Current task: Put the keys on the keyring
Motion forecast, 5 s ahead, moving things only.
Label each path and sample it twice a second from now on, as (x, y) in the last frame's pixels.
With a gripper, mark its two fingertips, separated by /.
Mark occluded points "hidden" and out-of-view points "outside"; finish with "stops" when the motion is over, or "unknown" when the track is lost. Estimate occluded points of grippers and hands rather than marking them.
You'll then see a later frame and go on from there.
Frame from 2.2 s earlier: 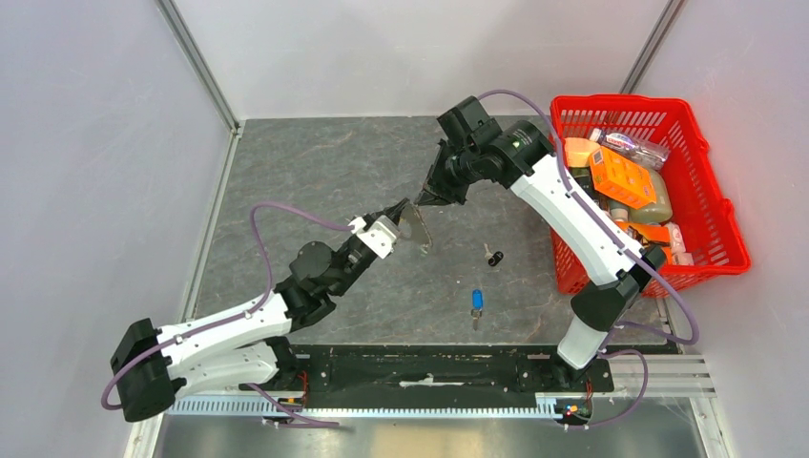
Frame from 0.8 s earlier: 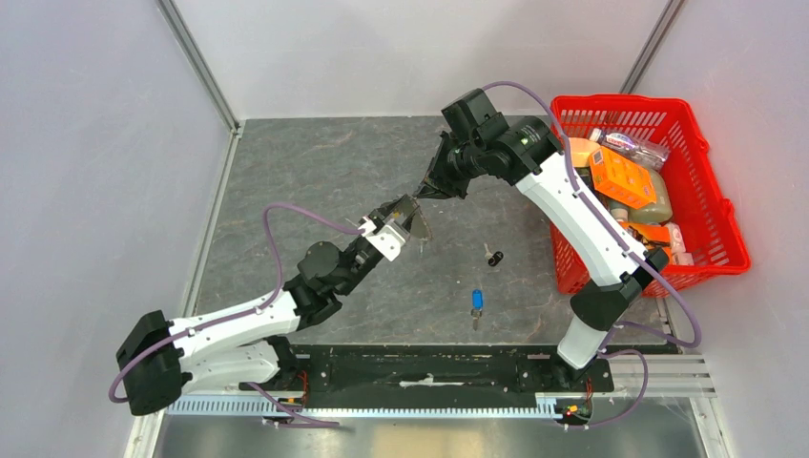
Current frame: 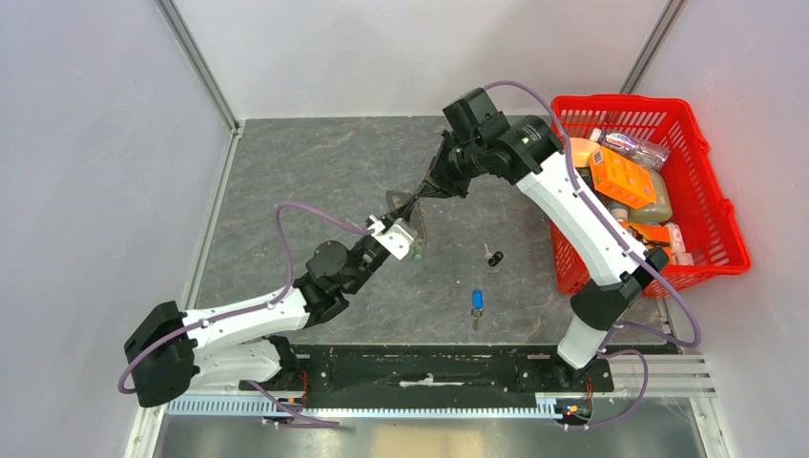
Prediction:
metal keyring with coils and green tag: (411, 221) (416, 228) (404, 225) (399, 236) (400, 256) (415, 278) (424, 284) (423, 290) stops
blue square-headed key: hidden hidden hidden hidden hidden (419, 256) (429, 265) (432, 272) stops
robot's left gripper: (416, 197)/(416, 197) (410, 198)/(410, 198) (406, 198)/(406, 198) (401, 207)/(401, 207) (399, 225)/(399, 225) (409, 249)/(409, 249) (417, 260)/(417, 260) (421, 263)/(421, 263) stops
robot's right gripper: (417, 194)/(417, 194) (415, 195)/(416, 195) (419, 193)/(426, 197) (432, 196)/(443, 198) (439, 239)/(443, 231) (442, 269)/(441, 256) (436, 271)/(434, 254) (430, 269)/(428, 252) (426, 263)/(426, 263) stops

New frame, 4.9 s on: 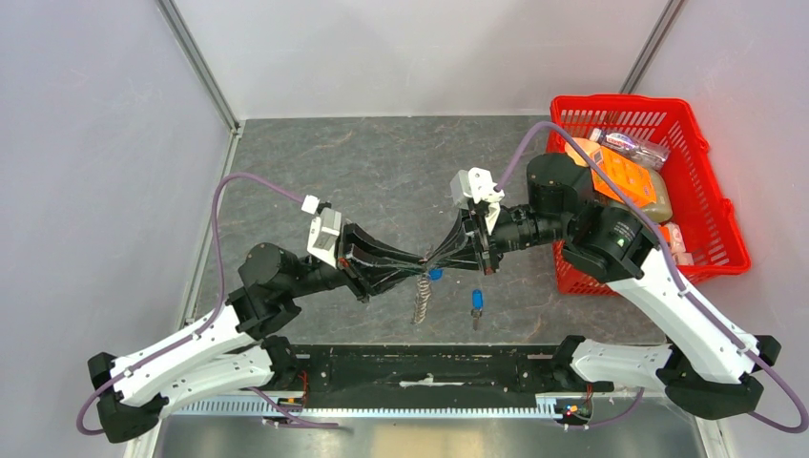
metal keyring with coils and green tag: (422, 290) (423, 294) (411, 299) (400, 303) (399, 301) (399, 302) (399, 302) (399, 302) (399, 302) (399, 304) (399, 312)
blue-capped key: (477, 307) (477, 307) (477, 307) (477, 307) (477, 307) (477, 307) (477, 307) (477, 307) (477, 307) (477, 299) (476, 288)
blue square-headed key: (435, 273) (438, 277) (426, 284) (413, 289) (411, 287) (410, 288) (410, 288) (411, 288) (411, 288) (411, 290) (412, 298)
robot's left gripper: (423, 261)/(424, 265) (425, 264)/(425, 264) (414, 272)/(414, 272) (401, 276)/(401, 276) (397, 278)/(397, 278) (397, 279)/(397, 279) (397, 279)/(397, 279) (398, 279)/(398, 279) (397, 279)/(397, 279) (397, 279)/(397, 279) (394, 286)/(394, 286)
robot's right gripper: (426, 264)/(426, 264) (430, 266)/(430, 265) (453, 262)/(459, 231) (463, 269)/(488, 259) (475, 298)/(496, 301) (476, 302)/(490, 307) (474, 302)/(484, 305) (477, 306)/(484, 308) (480, 308)/(482, 309) (483, 298)/(483, 298) (482, 284)/(482, 284)

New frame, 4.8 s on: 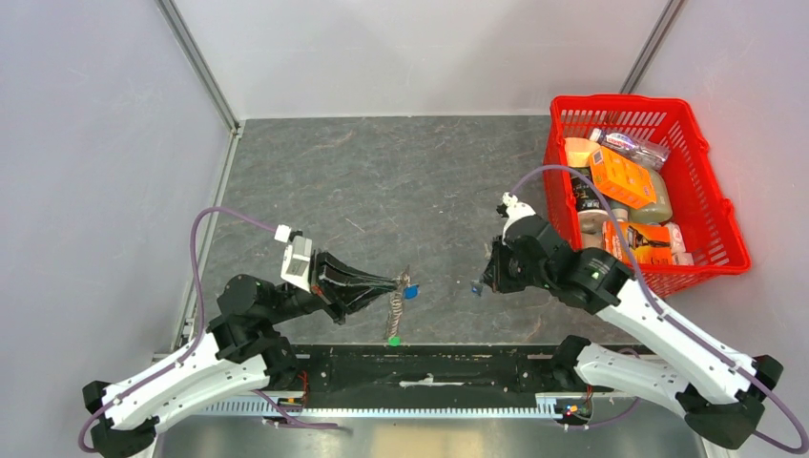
metal keyring with coils and green tag: (398, 306) (399, 323) (408, 336) (413, 335) (417, 331) (418, 329) (420, 330) (422, 330) (421, 331) (419, 336) (418, 342)
blue-capped key: (478, 287) (473, 291) (461, 289) (457, 290) (450, 298) (443, 306) (438, 307) (433, 307) (431, 308) (430, 314) (430, 321)
blue square-headed key: (411, 292) (415, 311) (425, 326) (431, 325) (434, 320) (435, 317) (435, 314) (435, 312) (435, 312) (433, 320) (433, 328)
robot's left gripper: (397, 282)/(397, 282) (399, 298)/(399, 298) (412, 314)/(412, 314) (416, 312)/(416, 312) (420, 307)/(420, 307) (420, 305)/(420, 305) (420, 304)/(420, 304) (420, 304)/(420, 304) (419, 306)/(419, 306) (420, 309)/(420, 309) (419, 316)/(419, 316)
robot's right gripper: (482, 279)/(482, 279) (478, 285)/(478, 285) (463, 279)/(463, 279) (459, 279)/(459, 279) (456, 290)/(456, 290) (441, 299)/(441, 299) (433, 299)/(433, 299) (432, 299)/(432, 299) (430, 299)/(430, 299) (429, 305)/(429, 305) (429, 310)/(429, 310)

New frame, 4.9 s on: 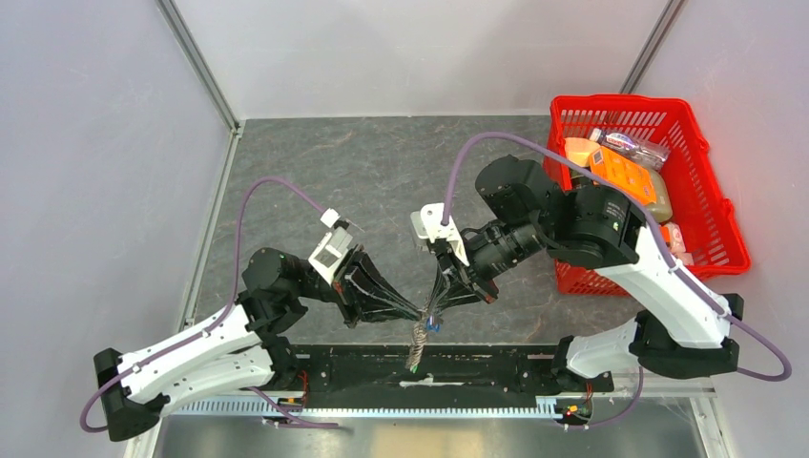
metal keyring with coils and green tag: (418, 340) (413, 352) (408, 355) (408, 358) (411, 355) (411, 356) (408, 358) (410, 354) (411, 345) (410, 339) (403, 334)
blue-capped key: (430, 320) (431, 325) (426, 325) (437, 327) (438, 330) (428, 334) (424, 338) (431, 339) (426, 332) (424, 325) (421, 320)
blue square-headed key: (434, 326) (429, 336) (424, 345) (426, 349) (427, 348) (428, 344) (426, 347) (427, 347) (426, 338) (424, 328) (422, 324)
robot's left gripper: (419, 315)/(419, 315) (412, 332)/(412, 332) (409, 337)/(409, 337) (410, 336)/(410, 336) (412, 336)/(412, 336) (412, 336)/(412, 336) (412, 336)/(412, 336) (414, 331)/(414, 331) (417, 319)/(417, 319) (413, 313)/(413, 313) (405, 306)/(405, 306)
robot's right gripper: (429, 310)/(429, 310) (429, 313)/(429, 313) (429, 317)/(429, 317) (440, 317)/(440, 317) (441, 323)/(441, 323) (427, 323)/(427, 323) (423, 333)/(423, 333) (428, 338)/(428, 338) (431, 334)/(430, 332) (444, 321)/(442, 304) (417, 309)/(419, 296)

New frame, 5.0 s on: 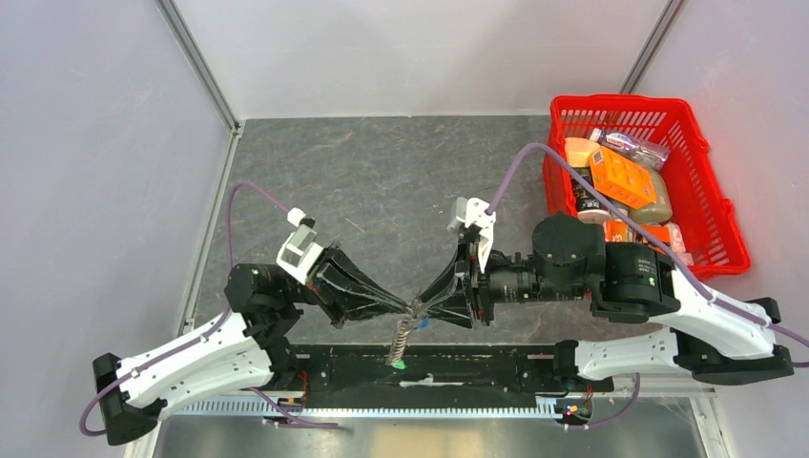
metal keyring with coils and green tag: (403, 334) (407, 325) (403, 326) (404, 324) (407, 330) (410, 336) (410, 342) (409, 347) (408, 351) (401, 359) (406, 350)
blue-capped key: (421, 320) (420, 313) (417, 314) (416, 311) (423, 318) (429, 325) (429, 330) (422, 334) (415, 338) stops
blue square-headed key: (422, 324) (420, 315) (417, 316) (416, 314) (424, 320) (432, 327) hidden hidden hidden (420, 340) (412, 340)
robot's left gripper: (405, 306)/(405, 306) (404, 299)/(404, 299) (403, 295)/(403, 295) (403, 293)/(403, 293) (401, 293)/(401, 293) (402, 300)/(399, 309) (401, 309)/(396, 320) (407, 319)/(403, 327) (403, 323)/(400, 330) stops
robot's right gripper: (417, 309)/(419, 296) (414, 297)/(416, 286) (414, 306)/(416, 297) (412, 303)/(413, 298) (407, 299)/(407, 299) (412, 306)/(412, 306) (421, 341)/(421, 341) (414, 343)/(414, 343) (410, 333)/(410, 333) stops

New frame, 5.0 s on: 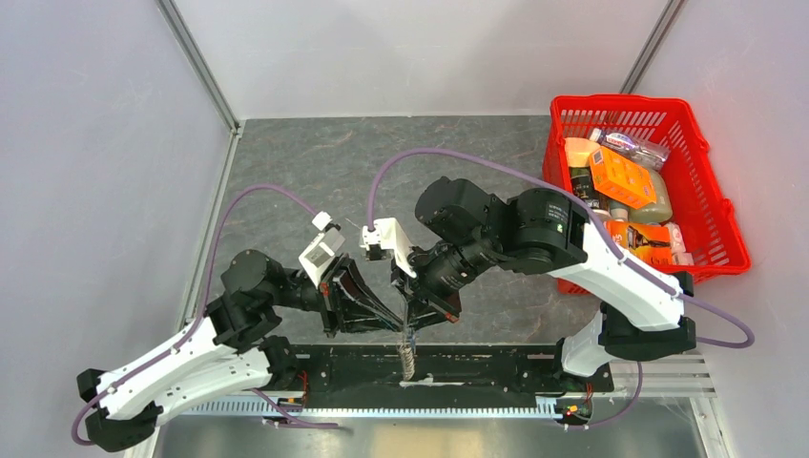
metal keyring with coils and green tag: (407, 350) (393, 345) (397, 340) (400, 333) (400, 329) (396, 334) (401, 331) (403, 343) (407, 351) (399, 354) (395, 350)
blue-capped key: (411, 342) (403, 330) (404, 326) (408, 321) (411, 319) (405, 318) (409, 318) (414, 328) (412, 335) (407, 334) (405, 333)
blue square-headed key: (412, 340) (406, 328) (407, 326) (410, 322) (413, 320) (406, 318) (411, 319) (418, 326) hidden (412, 331) (410, 330)
robot's left gripper: (403, 324)/(403, 324) (397, 314)/(397, 314) (397, 306)/(397, 306) (399, 302)/(399, 302) (400, 298)/(400, 298) (400, 295)/(400, 295) (400, 299)/(400, 300) (393, 307)/(391, 314) (390, 312)/(387, 319) (392, 313)/(390, 320) (392, 319)/(392, 319)
robot's right gripper: (406, 330)/(406, 330) (416, 327)/(415, 311) (408, 318)/(410, 305) (414, 308)/(415, 297) (401, 307)/(403, 299) (398, 307)/(399, 304) (404, 306)/(404, 306) (407, 324)/(407, 324) (408, 331)/(408, 331) (399, 327)/(399, 327) (395, 322)/(395, 322)

